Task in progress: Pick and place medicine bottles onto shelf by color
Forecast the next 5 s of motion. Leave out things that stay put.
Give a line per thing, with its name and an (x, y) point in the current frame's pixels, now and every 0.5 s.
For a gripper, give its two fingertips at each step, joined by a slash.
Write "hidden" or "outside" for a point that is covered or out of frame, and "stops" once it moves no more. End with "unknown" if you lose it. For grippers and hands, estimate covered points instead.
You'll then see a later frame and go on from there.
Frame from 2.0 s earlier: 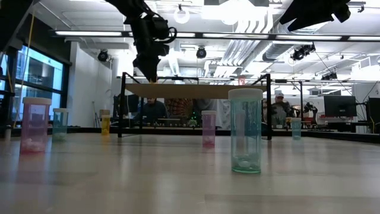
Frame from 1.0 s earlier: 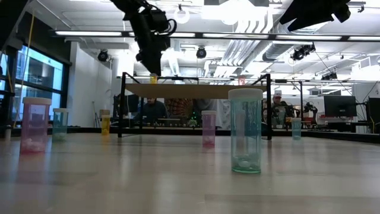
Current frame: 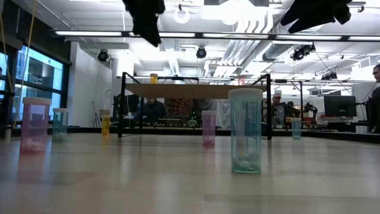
robot's left gripper: (155, 44)/(158, 41) (151, 25)/(151, 18) (146, 16)/(144, 7) (142, 4)/outside (123, 2)/outside outside outside outside stops
robot's right gripper: (282, 25)/(289, 32) (287, 28)/(293, 37) (291, 16)/(292, 30) (290, 9)/(287, 27) outside/(281, 15) outside/(274, 6) outside outside outside/(263, 4) (255, 44)/(266, 68) (236, 102)/(253, 109)

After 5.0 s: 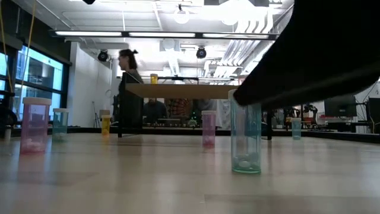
teal medicine bottle: (246, 131) (246, 131) (244, 126) (241, 119) (235, 102) (225, 71) (215, 40) (213, 24) (214, 37) (216, 58) (216, 67)
robot's right gripper: (236, 102)/(253, 109) (234, 116)/(247, 119) (236, 115)/(244, 117) (235, 112)/(243, 114) (228, 100)/(236, 104) (213, 61)/(222, 66) (202, 28)/(210, 33) (210, 14)/(215, 17) (212, 36)/(216, 37) (213, 56)/(218, 57) (216, 65)/(220, 65)

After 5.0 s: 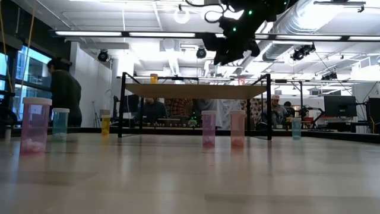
teal medicine bottle: (216, 67) (216, 72) (216, 77) (216, 79) stops
robot's right gripper: (216, 65)/(220, 65) (216, 72)/(220, 73) (213, 78)/(218, 79) (214, 79)/(219, 79) (214, 79)/(219, 80) (214, 80)/(219, 81) (214, 80)/(218, 81) (213, 80)/(220, 81) (213, 80)/(221, 80) (211, 77)/(219, 77) (211, 76)/(219, 77)

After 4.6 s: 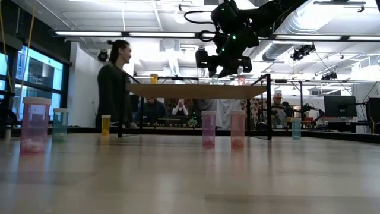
robot's left gripper: outside outside outside outside outside outside outside (73, 9)/outside (77, 22)/(69, 3) (71, 43)/(67, 26) (63, 67)/(57, 54)
robot's right gripper: (210, 76)/(218, 77) (211, 76)/(219, 77) (210, 74)/(218, 75) (211, 71)/(219, 72) (211, 54)/(219, 55) (214, 35)/(221, 38) (219, 24)/(225, 29) (231, 20)/(237, 26) (246, 22)/(252, 27) stops

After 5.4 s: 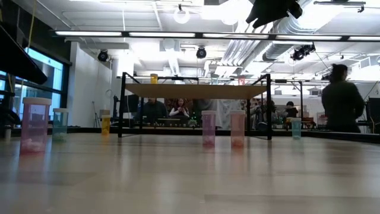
pink medicine bottle: (36, 125) (36, 125) (36, 125) (37, 124) (45, 117) (103, 88) (157, 46) (172, 32) (178, 42) (181, 60) (183, 76)
robot's left gripper: (60, 85)/(54, 78) (54, 94)/(48, 90) (56, 118)/(53, 120) (65, 116)/(64, 119) (68, 114)/(68, 115) (117, 84)/(121, 83) (165, 37)/(170, 34) (172, 26)/(176, 24) (174, 31)/(178, 29) (181, 60)/(184, 59) (182, 71)/(185, 70)

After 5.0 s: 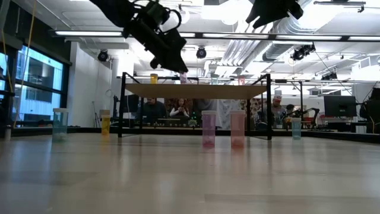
robot's left gripper: (182, 71)/(185, 70) (179, 75)/(182, 75) (178, 77)/(182, 76) (179, 79)/(182, 78) (179, 79)/(182, 78) (179, 79)/(182, 78) (179, 79)/(182, 78) (177, 79)/(183, 78) (179, 77)/(184, 76) (179, 76)/(184, 75) (181, 69)/(186, 68)

